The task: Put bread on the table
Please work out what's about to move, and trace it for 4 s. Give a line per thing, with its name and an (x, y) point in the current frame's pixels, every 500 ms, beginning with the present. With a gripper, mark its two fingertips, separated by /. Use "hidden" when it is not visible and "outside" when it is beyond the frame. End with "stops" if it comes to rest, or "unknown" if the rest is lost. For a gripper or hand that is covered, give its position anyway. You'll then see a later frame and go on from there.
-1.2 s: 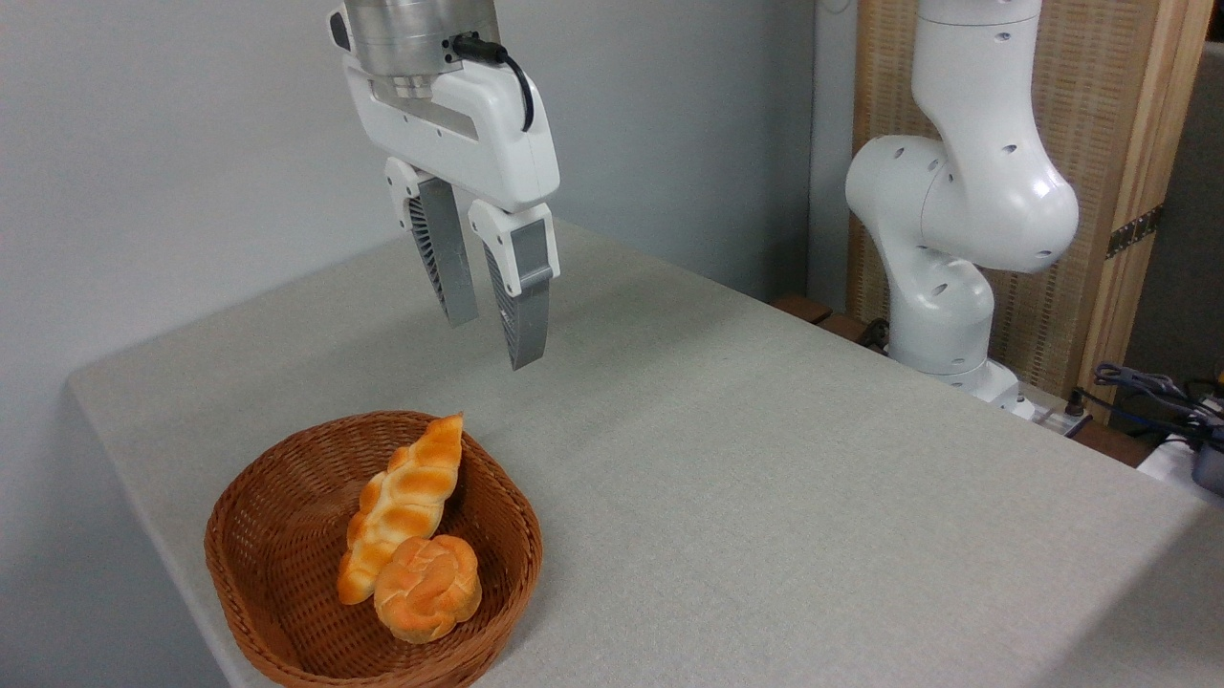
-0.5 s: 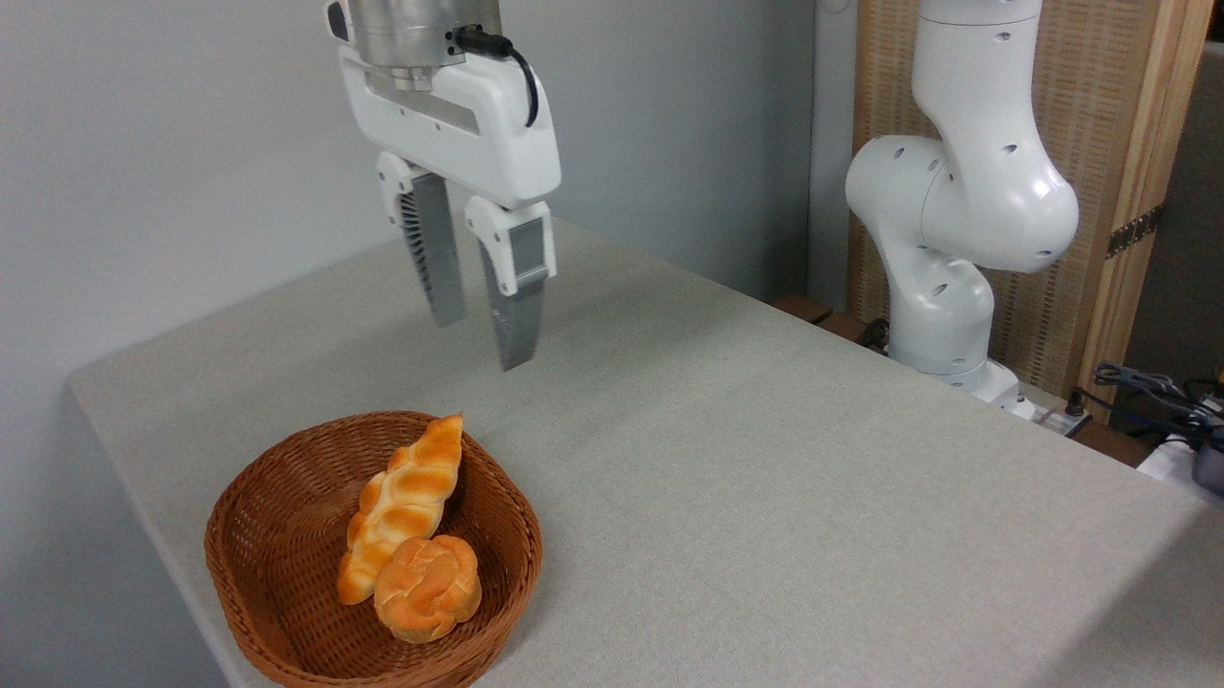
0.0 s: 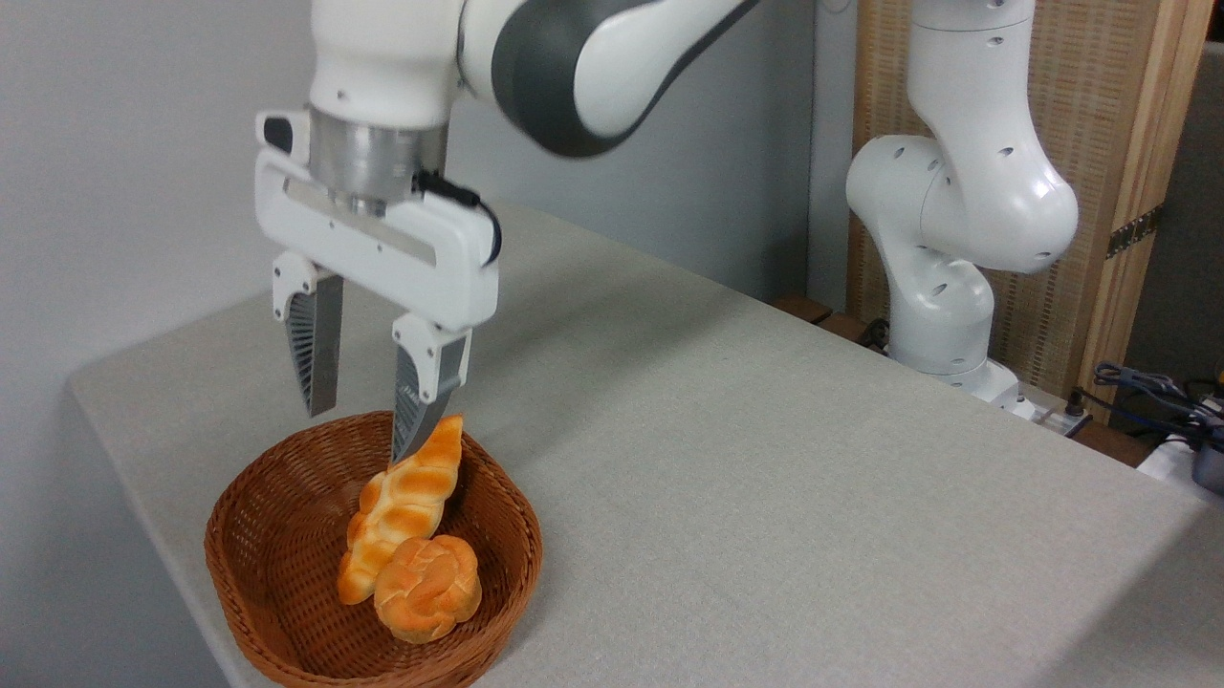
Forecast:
long braided bread: (402, 506) (402, 506) (402, 506) (399, 510) (441, 470) (495, 419) (550, 368) (519, 376) (467, 399)
robot gripper: (321, 413)/(402, 461) (344, 457)/(419, 501) (361, 492)/(433, 530) (374, 505)/(420, 531) (419, 465)/(457, 488) (472, 414)/(506, 436) (525, 362)/(556, 385) (502, 313)/(543, 342) (460, 264)/(514, 302)

